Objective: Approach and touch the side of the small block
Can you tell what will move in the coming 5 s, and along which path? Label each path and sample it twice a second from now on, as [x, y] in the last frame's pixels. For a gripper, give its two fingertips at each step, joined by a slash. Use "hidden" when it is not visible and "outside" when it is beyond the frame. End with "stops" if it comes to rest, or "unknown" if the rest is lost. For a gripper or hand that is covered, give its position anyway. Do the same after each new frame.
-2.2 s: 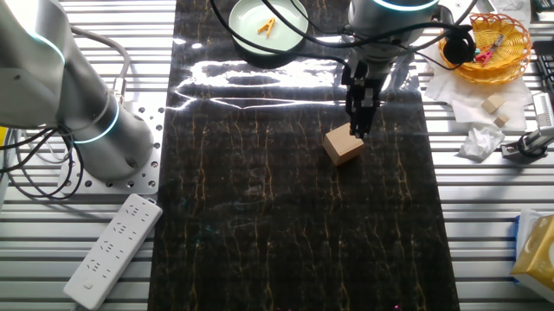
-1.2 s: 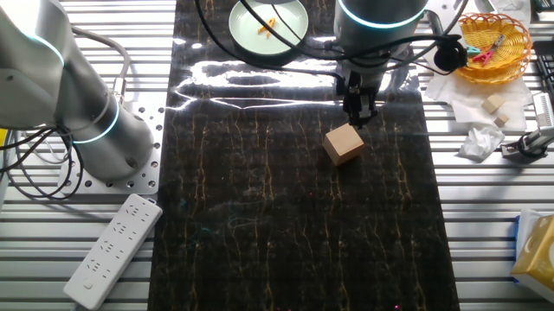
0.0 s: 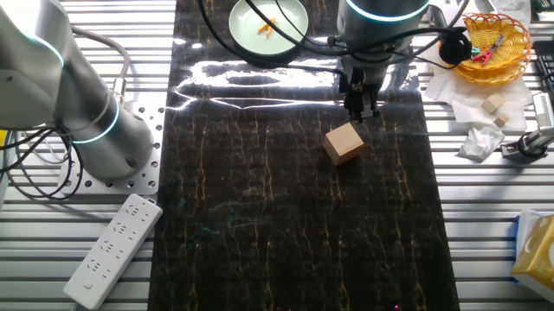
gripper: [350, 105]/[353, 118] [350, 108]/[353, 116] [350, 104]/[353, 119] [349, 98]/[355, 123] [353, 88]/[364, 131] [358, 88]/[369, 133] [368, 91]/[379, 135] [372, 100]/[381, 138] [369, 98]/[379, 141] [360, 99]/[368, 143] [350, 104]/[358, 147]

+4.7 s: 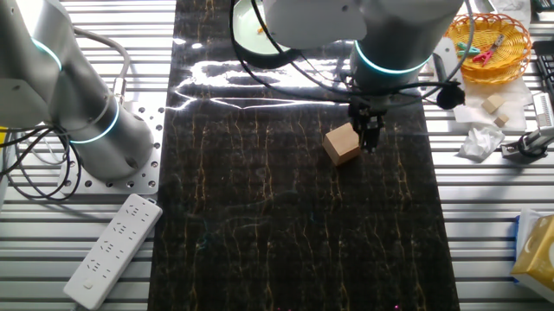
gripper: [354, 101]/[362, 144] [347, 105]/[355, 148] [342, 109]/[349, 151] [341, 110]/[348, 151] [341, 116]/[346, 149] [342, 116]/[346, 149] [344, 108]/[351, 150] [351, 105]/[359, 147] [355, 102]/[362, 144] [351, 103]/[361, 145] [348, 110]/[356, 146]

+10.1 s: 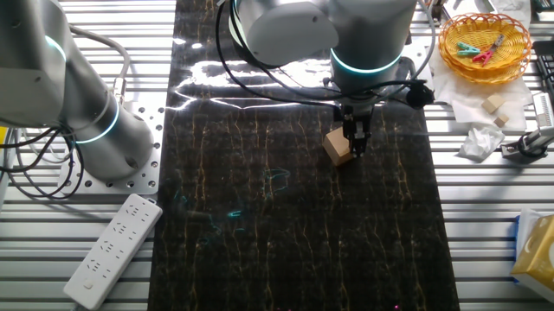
gripper: [350, 120]/[355, 149] [350, 120]/[355, 149] [351, 118]/[355, 141] [349, 105]/[358, 144] [347, 115]/[356, 146] [348, 121]/[359, 152] [349, 119]/[361, 158] [350, 117]/[357, 158] [352, 115]/[355, 157] [353, 123]/[355, 151] [353, 121]/[356, 150]

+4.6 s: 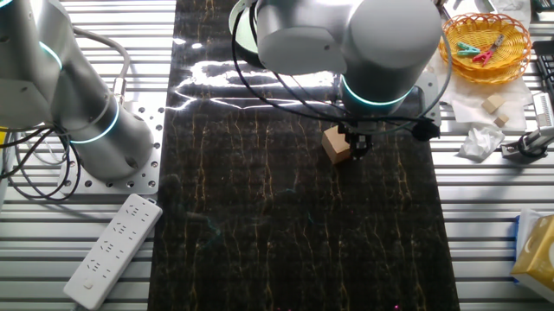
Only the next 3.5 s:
gripper: [353, 123]/[354, 151] [353, 121]/[356, 150] [350, 113]/[359, 153] [346, 107]/[357, 145] [344, 101]/[353, 141] [341, 97]/[350, 136] stops

